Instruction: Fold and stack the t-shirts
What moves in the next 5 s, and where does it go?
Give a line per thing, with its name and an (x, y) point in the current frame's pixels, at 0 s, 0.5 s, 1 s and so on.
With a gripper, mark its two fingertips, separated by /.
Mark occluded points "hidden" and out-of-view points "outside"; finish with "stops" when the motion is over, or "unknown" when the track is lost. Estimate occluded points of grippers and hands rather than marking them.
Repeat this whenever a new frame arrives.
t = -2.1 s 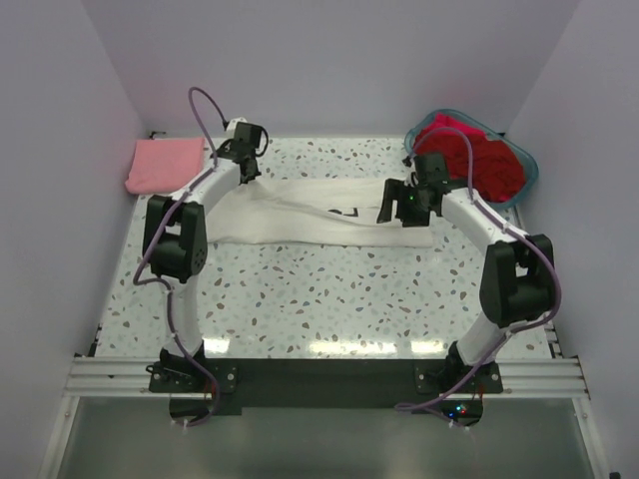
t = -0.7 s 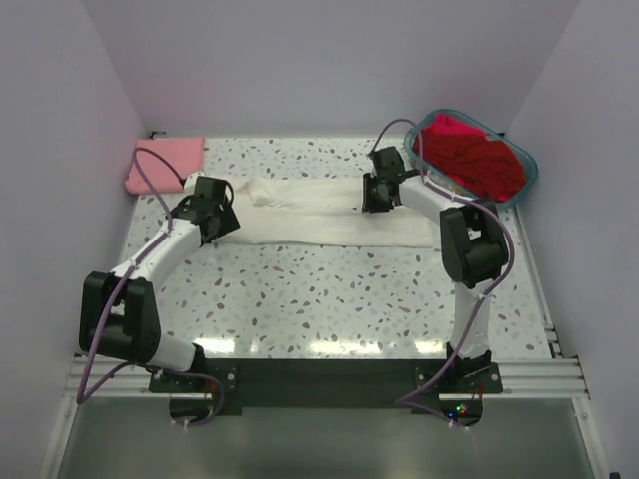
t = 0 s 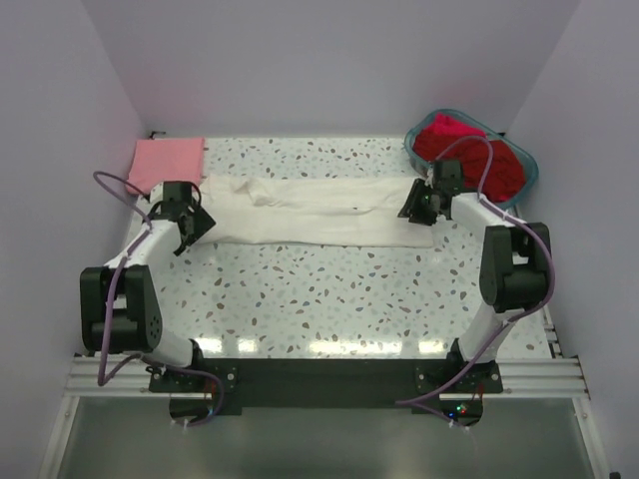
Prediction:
white t-shirt: (316, 212) (316, 212) (311, 226) (309, 235) stops
robot's left gripper: (185, 245)/(206, 228) (187, 247)/(194, 238) (186, 256)/(187, 255) (164, 268)/(180, 251) (186, 230)/(200, 216) (209, 212)/(223, 196) (215, 212)/(230, 196) (217, 215)/(231, 200) (218, 217)/(230, 203) (222, 213)/(231, 203) (227, 209)/(230, 206)
robot's right gripper: (399, 215)/(409, 219) (404, 232)/(412, 237) (426, 246)/(433, 252) (409, 223)/(422, 227) (307, 210)/(318, 205) (261, 223)/(269, 214) (251, 230)/(258, 221) (252, 225)/(252, 225) stops

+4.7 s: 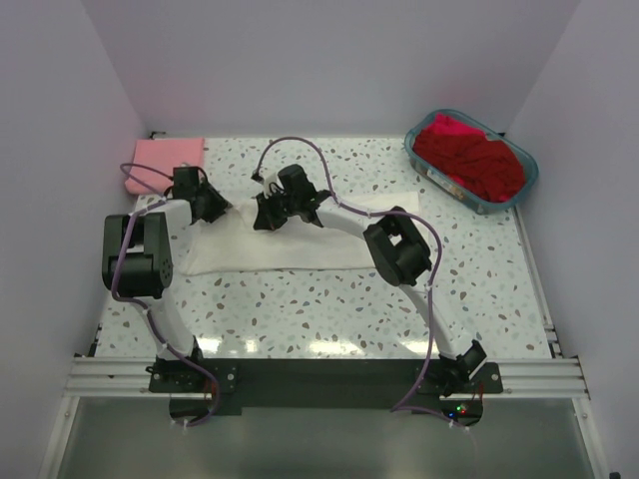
robot's left gripper: (225, 211)/(230, 205) (228, 208)/(228, 207) (217, 204)/(217, 204) (212, 218)/(213, 217) (214, 235)/(215, 233) (207, 224)/(219, 215) (227, 232)/(234, 227) (212, 225)/(233, 211) (209, 236)/(221, 229) (216, 226)/(229, 220) (223, 196)/(247, 188)
robot's right gripper: (255, 226)/(255, 226) (255, 227)/(255, 227) (255, 222)/(255, 222) (264, 229)/(264, 229) (266, 234)/(267, 232) (264, 228)/(268, 222) (264, 237)/(266, 236) (288, 232)/(296, 227) (351, 234)/(364, 230) (366, 255)/(379, 252) (369, 256)/(384, 253)

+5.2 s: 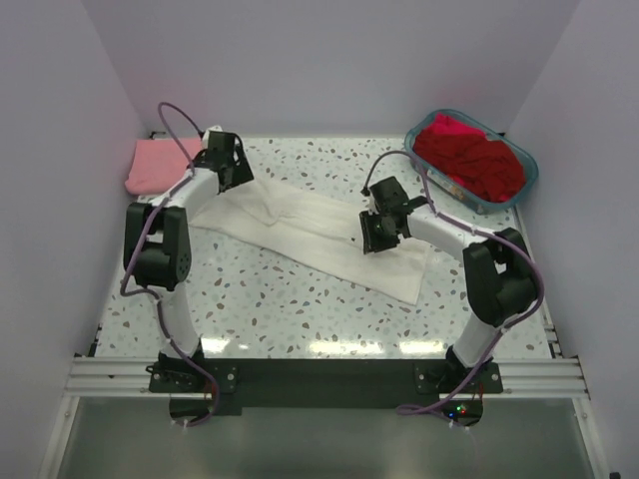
white t-shirt: (318, 233) (318, 233) (319, 231) (319, 231) (325, 246) (330, 259) (330, 259) (332, 256) (339, 244) (345, 233) (345, 233)
robot's left gripper: (218, 186)/(244, 177) (202, 195)/(231, 183) (205, 220)/(233, 209) (237, 207)/(257, 200) (248, 203)/(268, 198) (270, 190)/(297, 189) (230, 173)/(255, 166) (228, 230)/(254, 224) (227, 238)/(253, 231) (230, 244)/(257, 237) (238, 271)/(264, 265)
robot's right gripper: (365, 251)/(374, 250) (365, 251)/(368, 250) (382, 239)/(390, 239) (357, 252)/(370, 249) (347, 280)/(363, 275) (321, 310)/(335, 303) (311, 221)/(318, 220) (279, 196)/(286, 196) (311, 170)/(319, 174) (320, 167)/(334, 167) (326, 294)/(332, 290)

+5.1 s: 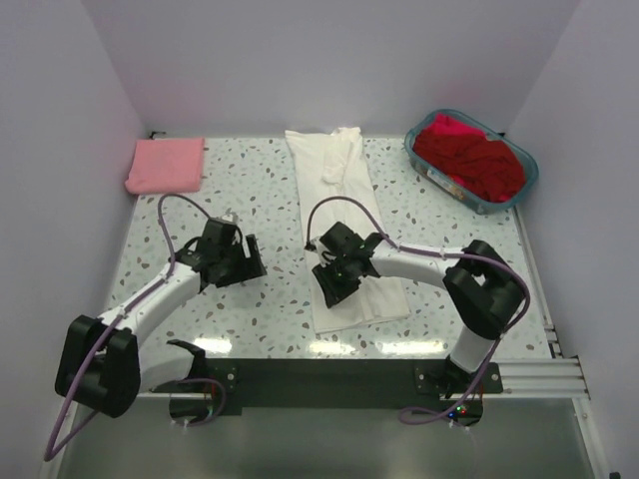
white t-shirt: (345, 233) (337, 240) (336, 242) (336, 242) (336, 242) (336, 242) (336, 242) (336, 245) (336, 250) (335, 242) (333, 223)
robot's left gripper: (240, 279)/(265, 272) (245, 301)/(270, 292) (263, 321)/(290, 317) (283, 332)/(308, 331) (284, 333)/(303, 333) (284, 334)/(303, 334) (292, 336)/(303, 337) (292, 342)/(301, 343) (296, 357)/(296, 357) (291, 293)/(291, 293) (284, 240)/(284, 240)
robot's right gripper: (328, 305)/(334, 300) (305, 335)/(310, 330) (332, 306)/(344, 299) (385, 324)/(400, 321) (387, 335)/(397, 333) (386, 337)/(386, 337) (387, 338)/(387, 338) (388, 339)/(388, 339) (391, 358)/(391, 358) (377, 295)/(377, 295) (375, 245)/(375, 245)

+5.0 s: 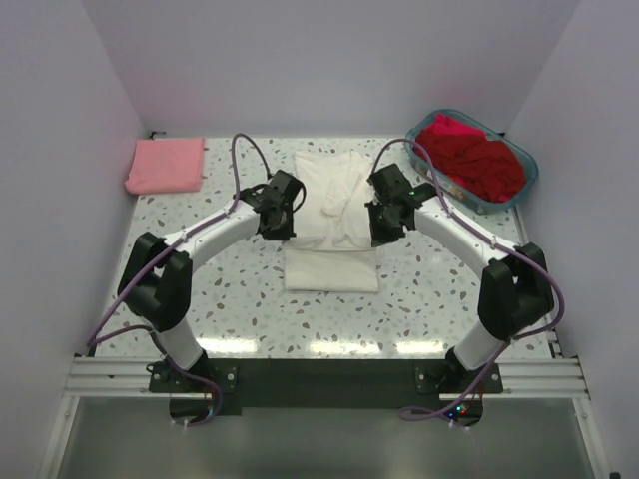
robot's left gripper: (284, 238)/(284, 238) (287, 222)/(287, 222) (290, 217)/(290, 217) (290, 215)/(290, 215) (288, 217)/(288, 217) (271, 218)/(288, 217) (295, 247)/(297, 247) (291, 257)/(293, 257) (290, 259)/(291, 259) (286, 266)/(288, 266) (295, 271)/(296, 271)
robot's right gripper: (375, 244)/(375, 244) (377, 235)/(377, 235) (378, 230)/(378, 230) (377, 227)/(377, 227) (375, 223)/(375, 223) (373, 219)/(381, 219) (357, 227)/(357, 227) (352, 227)/(353, 227) (341, 193)/(345, 192) (317, 243)/(320, 243) (339, 268)/(342, 269)

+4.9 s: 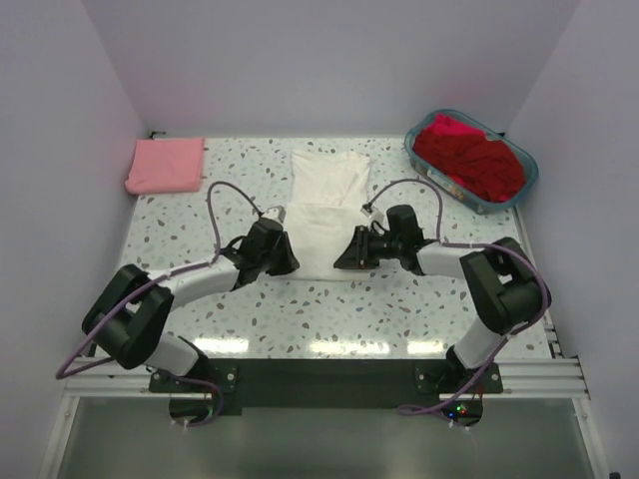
robot's left gripper: (295, 264)/(297, 264) (290, 278)/(291, 277) (299, 216)/(301, 215) (298, 212)/(299, 211) (267, 202)/(285, 196) (254, 258)/(284, 257) (255, 260)/(283, 259) (259, 264)/(287, 264) (266, 274)/(289, 274) (278, 274)/(290, 274) (288, 283)/(288, 283)
robot's right gripper: (334, 265)/(338, 265) (350, 275)/(354, 277) (340, 209)/(344, 211) (356, 211)/(359, 214) (356, 200)/(377, 205) (356, 262)/(387, 260) (361, 272)/(378, 271) (365, 277)/(371, 277) (365, 277)/(365, 277) (365, 277)/(365, 277) (364, 287)/(364, 287)

